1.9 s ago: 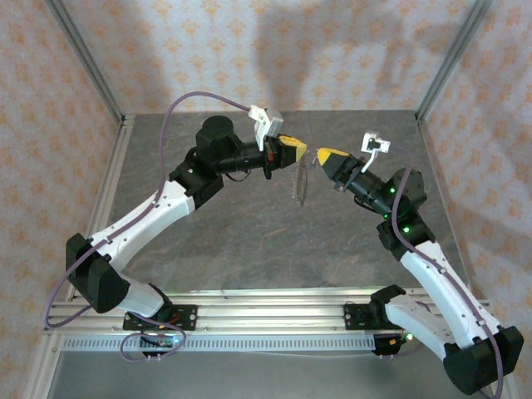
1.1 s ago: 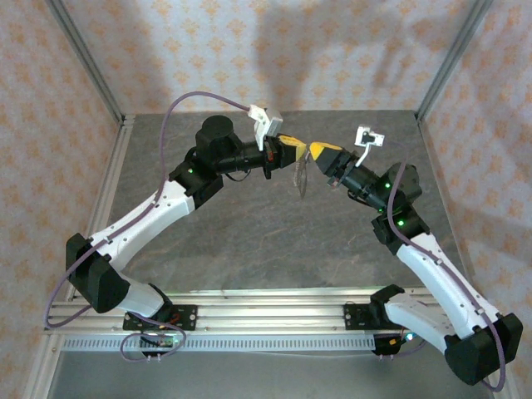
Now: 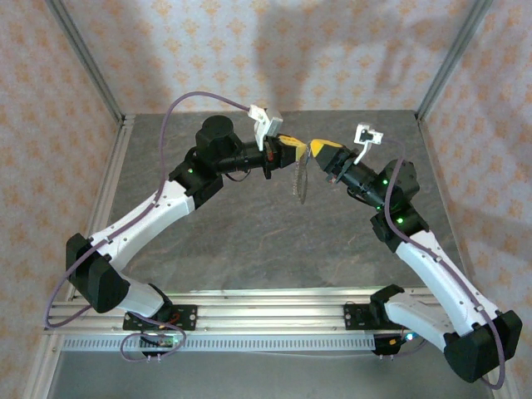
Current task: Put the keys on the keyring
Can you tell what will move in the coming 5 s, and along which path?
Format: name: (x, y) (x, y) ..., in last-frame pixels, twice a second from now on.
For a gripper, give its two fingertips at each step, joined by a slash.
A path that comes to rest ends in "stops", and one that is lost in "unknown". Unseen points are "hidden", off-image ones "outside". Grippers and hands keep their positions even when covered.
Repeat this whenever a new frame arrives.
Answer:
metal keyring plate with rings: (301, 177) (301, 175) (301, 173) (303, 177) (300, 180) (292, 188) (292, 190) (295, 190) (296, 175) (294, 172) (294, 169)
key with blue tag: (308, 154) (310, 157) (312, 160) (309, 160) (315, 173) (319, 223) (322, 233) stops
robot's left gripper: (305, 146)/(305, 146) (305, 147)/(305, 147) (305, 147)/(305, 147) (305, 147)/(305, 147) (303, 150)/(303, 150) (296, 160)/(296, 160) (295, 164)/(295, 164) (297, 162)/(297, 162) (296, 142)/(296, 142) stops
robot's right gripper: (314, 142)/(314, 142) (310, 139)/(310, 139) (313, 144)/(313, 144) (316, 151)/(316, 151) (319, 164)/(319, 164) (325, 215)/(325, 215) (321, 220)/(324, 222) (330, 164)/(339, 169) (322, 145)/(325, 146) (311, 141)/(313, 141) (305, 143)/(305, 143)

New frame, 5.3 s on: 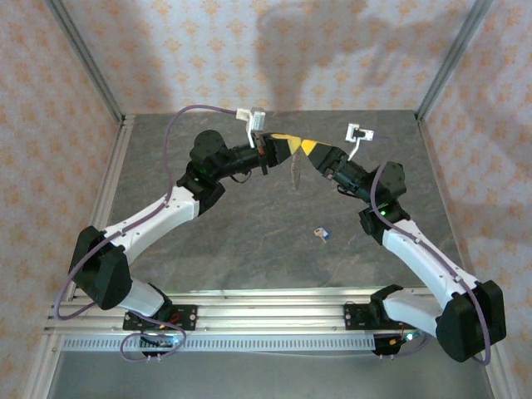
robot's left gripper: (299, 139)/(299, 139) (299, 137)/(299, 137) (286, 131)/(291, 134) (288, 132)/(292, 135) (292, 133)/(295, 135) (298, 136)/(300, 137) (300, 135)/(301, 135) (301, 139)/(302, 139) (304, 136)/(305, 137) (306, 137)/(306, 137) (292, 134)/(299, 139)
robot's right gripper: (304, 142)/(304, 142) (304, 140)/(304, 140) (306, 139)/(306, 139) (305, 138)/(305, 138) (306, 138)/(306, 138) (305, 138)/(305, 138) (306, 137)/(306, 137) (312, 135)/(312, 135) (310, 136)/(310, 136) (310, 136)/(310, 136) (308, 143)/(308, 143)

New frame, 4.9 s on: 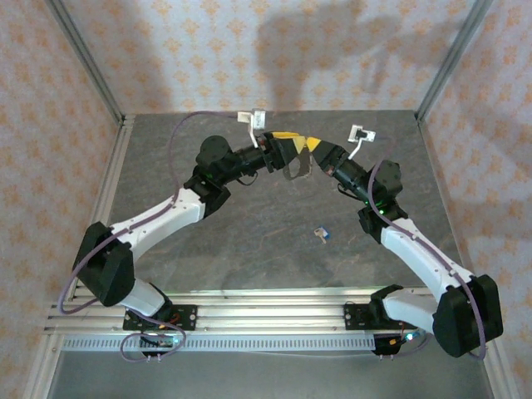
metal keyring plate with rings: (298, 162) (290, 171) (283, 180) (276, 189) (278, 188) (278, 192) (280, 191) (282, 192) (289, 191) (296, 183) (294, 170)
robot's left gripper: (298, 134)/(304, 139) (269, 150)/(280, 152) (257, 172)/(266, 172) (269, 168)/(273, 167) (279, 166)/(282, 165) (283, 169)/(286, 169) (284, 169)/(285, 168) (285, 171)/(285, 171) (290, 175)/(290, 175) (290, 155)/(290, 155) (288, 135)/(288, 135)
robot's right gripper: (309, 140)/(309, 140) (299, 161)/(299, 161) (290, 172)/(290, 172) (289, 171)/(289, 171) (289, 170)/(289, 171) (289, 170)/(289, 170) (289, 170)/(289, 170) (290, 170)/(290, 170) (294, 163)/(297, 167) (330, 156)/(335, 162) (326, 163)/(336, 172)

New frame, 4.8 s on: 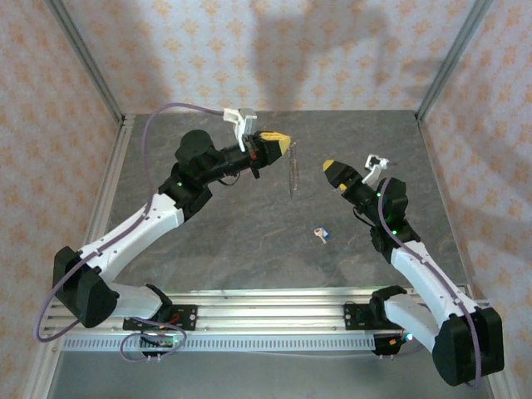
metal keyring plate with rings: (293, 170) (294, 170) (286, 152) (280, 139) (287, 152) (293, 183) (289, 197) (291, 196) (286, 195) (279, 195) (273, 195)
robot's left gripper: (288, 138)/(288, 138) (290, 140)/(290, 140) (279, 117)/(279, 117) (269, 104)/(269, 104) (279, 112)/(279, 112) (298, 148)/(298, 148) (296, 171)/(296, 171) (295, 165)/(295, 165) (287, 165)/(287, 165) (270, 165)/(270, 165) (268, 166)/(268, 166)
robot's right gripper: (327, 163)/(336, 171) (326, 165)/(336, 174) (325, 169)/(336, 178) (325, 169)/(335, 179) (325, 169)/(335, 179) (325, 171)/(335, 181) (325, 172)/(335, 182) (326, 177)/(338, 189) (322, 208)/(335, 217) (322, 221)/(332, 226) (321, 225)/(328, 230)

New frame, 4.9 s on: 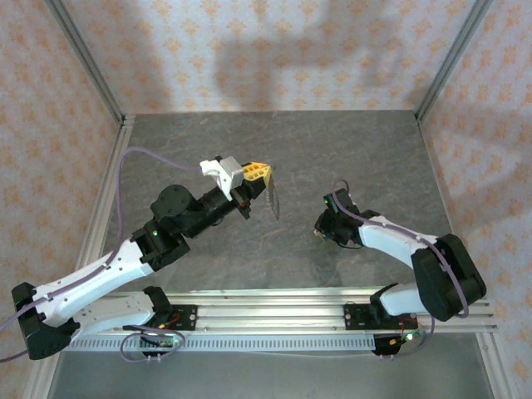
metal keyring plate with rings: (273, 195) (274, 193) (274, 194) (274, 195) (274, 195) (274, 195) (274, 195) (277, 196) (283, 198) (292, 199) (293, 199)
key with blue tag: (322, 235) (319, 234) (318, 234) (318, 234) (317, 234) (316, 234) (313, 231) (315, 202) (319, 177) (322, 163) (316, 167)
robot's left gripper: (268, 166)/(268, 166) (268, 166)/(268, 166) (269, 166)/(269, 166) (270, 166)/(270, 166) (270, 166)/(270, 166) (270, 166)/(270, 166) (270, 167)/(270, 167) (273, 168)/(273, 168) (280, 169)/(280, 169) (291, 172)/(291, 172) (297, 171)/(297, 171)
robot's right gripper: (321, 224)/(329, 229) (320, 226)/(325, 229) (322, 225)/(322, 225) (318, 223)/(324, 227) (317, 226)/(321, 228) (315, 225)/(319, 227) (316, 225)/(316, 225) (316, 198)/(316, 198) (323, 164)/(323, 164) (327, 157)/(327, 157) (324, 159)/(324, 159)

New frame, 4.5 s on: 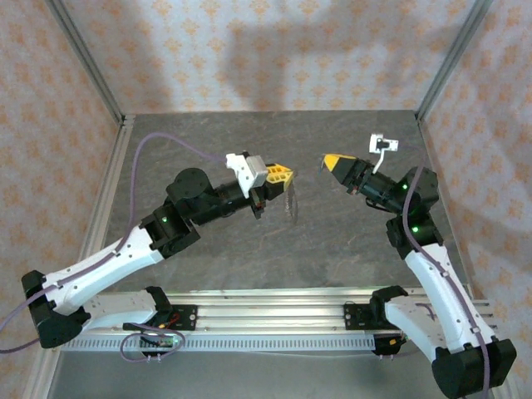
metal keyring plate with rings: (292, 199) (293, 199) (293, 198) (294, 197) (295, 195) (296, 192) (295, 189) (294, 186) (283, 174) (282, 165) (290, 163)
key with blue tag: (322, 163) (316, 167) (310, 170) (304, 174) (303, 173) (301, 172) (299, 171) (297, 171) (288, 159) (286, 150) (292, 149)
robot's left gripper: (291, 172)/(291, 172) (297, 171)/(297, 171) (297, 170)/(297, 170) (297, 169)/(297, 169) (297, 168)/(297, 168) (296, 165)/(296, 165) (295, 163)/(295, 163) (293, 157)/(293, 157) (281, 144)/(281, 144) (276, 134)/(276, 134) (285, 135)/(285, 135)
robot's right gripper: (327, 157)/(327, 157) (324, 159)/(324, 158) (314, 165)/(314, 165) (310, 167)/(310, 167) (306, 169)/(306, 169) (306, 167)/(306, 167) (305, 167)/(305, 167) (299, 166)/(299, 166) (315, 157)/(317, 155) (321, 145)/(325, 147) (320, 140)/(323, 143)

